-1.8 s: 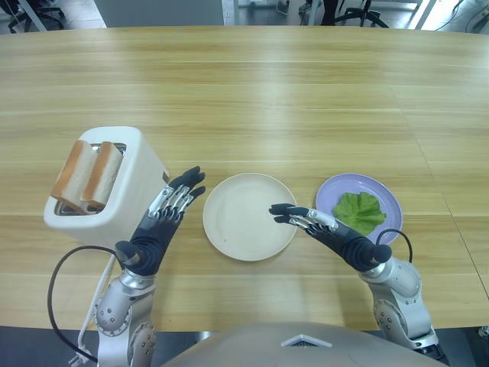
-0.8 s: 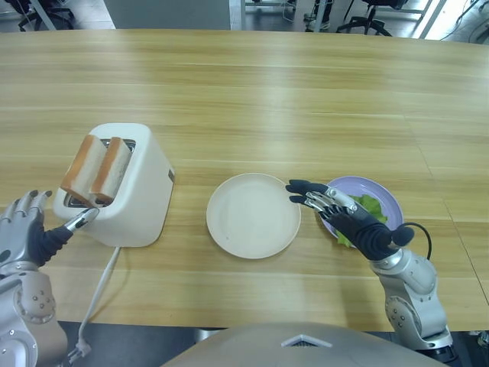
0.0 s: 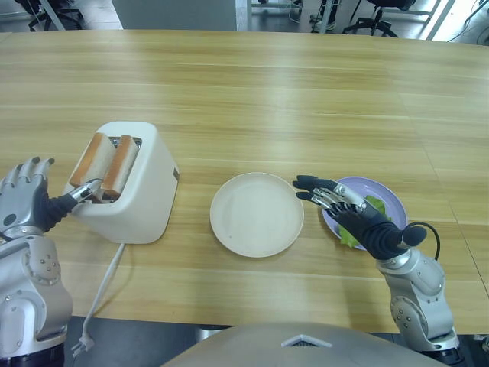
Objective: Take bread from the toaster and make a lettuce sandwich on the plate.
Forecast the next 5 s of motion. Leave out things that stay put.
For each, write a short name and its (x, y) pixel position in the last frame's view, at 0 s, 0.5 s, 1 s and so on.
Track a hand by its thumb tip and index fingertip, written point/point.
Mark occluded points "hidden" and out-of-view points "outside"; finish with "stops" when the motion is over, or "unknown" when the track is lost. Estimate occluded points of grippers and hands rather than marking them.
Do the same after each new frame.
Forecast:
slice of white bread: (96, 170) (96, 170) (70, 111) (121, 92) (242, 160) (273, 221) (267, 220) (260, 226) stops
green lettuce leaf: (364, 219) (364, 219) (362, 219) (363, 219) (365, 219) (365, 219) (366, 218) (366, 218) (367, 219) (322, 195) (271, 216)
round beige plate: (258, 214) (258, 214) (258, 214) (258, 214) (261, 216) (267, 219) (262, 220) (256, 220) stops
left robot hand: (99, 182)/(52, 161) (105, 185)/(70, 163) (69, 129)/(34, 106) (112, 110)/(81, 83) (230, 168)/(212, 141) (262, 216)/(252, 200) (256, 197)/(243, 176) (233, 170)/(216, 125) (191, 149)/(173, 80) (134, 159)/(96, 106) (141, 188)/(101, 163)
right robot hand: (422, 232)/(298, 177) (423, 232)/(298, 177) (391, 220)/(303, 164) (368, 213)/(329, 160) (364, 218)/(367, 173) (366, 227)/(369, 186) (364, 231)/(365, 192) (364, 227)/(361, 196) (368, 213)/(358, 201) (322, 188)/(319, 176) (274, 210)/(267, 196)

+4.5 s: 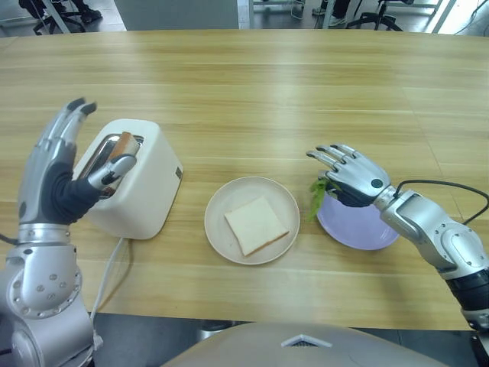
slice of white bread: (260, 226) (260, 226) (260, 226) (260, 226) (260, 226) (260, 226) (260, 226) (254, 220) stops
slice of white bread: (120, 164) (123, 162) (124, 154) (125, 145) (154, 129) (220, 163) (256, 216) (249, 213) stops
green lettuce leaf: (322, 195) (271, 216) (264, 218) (256, 219) (256, 219) (256, 219) (254, 219) (247, 214) (244, 211) (246, 210) (248, 209)
left robot hand: (134, 159)/(96, 106) (141, 188)/(101, 163) (134, 165)/(105, 145) (126, 142)/(110, 128) (149, 129)/(130, 113) (212, 161)/(199, 147) (249, 207)/(242, 197) (239, 194)/(226, 176) (204, 177)/(171, 114) (197, 216)/(176, 161) (218, 280)/(226, 270)
right robot hand: (322, 188)/(319, 176) (274, 210)/(267, 196) (268, 220)/(259, 193) (262, 230)/(251, 190) (273, 230)/(261, 176) (291, 266)/(270, 190) (280, 305)/(256, 238) (261, 289)/(248, 238) (255, 278)/(246, 230) (266, 285)/(258, 257) (280, 298)/(272, 294)

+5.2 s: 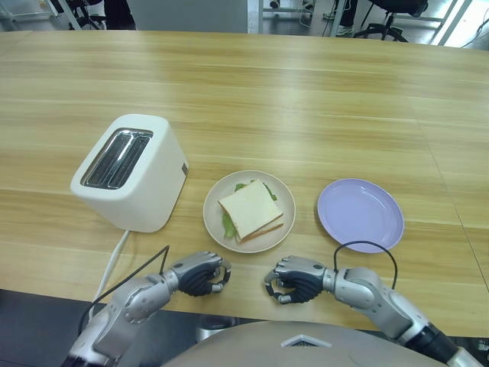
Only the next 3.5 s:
slice of white bread: (253, 216) (264, 179) (267, 155) (247, 156) (232, 157) (240, 159) stops
slice of white bread: (251, 209) (262, 174) (267, 151) (246, 152) (231, 153) (238, 154) stops
green lettuce leaf: (248, 209) (261, 174) (265, 152) (244, 153) (229, 153) (237, 154) stops
round beige plate: (249, 212) (264, 175) (267, 153) (247, 153) (232, 154) (239, 155) stops
left robot hand: (222, 287)/(227, 279) (238, 219)/(244, 211) (232, 187)/(236, 178) (150, 195)/(181, 150) (86, 200)/(139, 127) (96, 196)/(150, 125) (104, 194)/(158, 125) (108, 194)/(163, 125)
right robot hand: (277, 297)/(270, 291) (262, 241)/(257, 232) (267, 193)/(264, 183) (333, 173)/(295, 147) (390, 158)/(323, 117) (412, 158)/(335, 115) (423, 156)/(345, 113) (429, 156)/(351, 112)

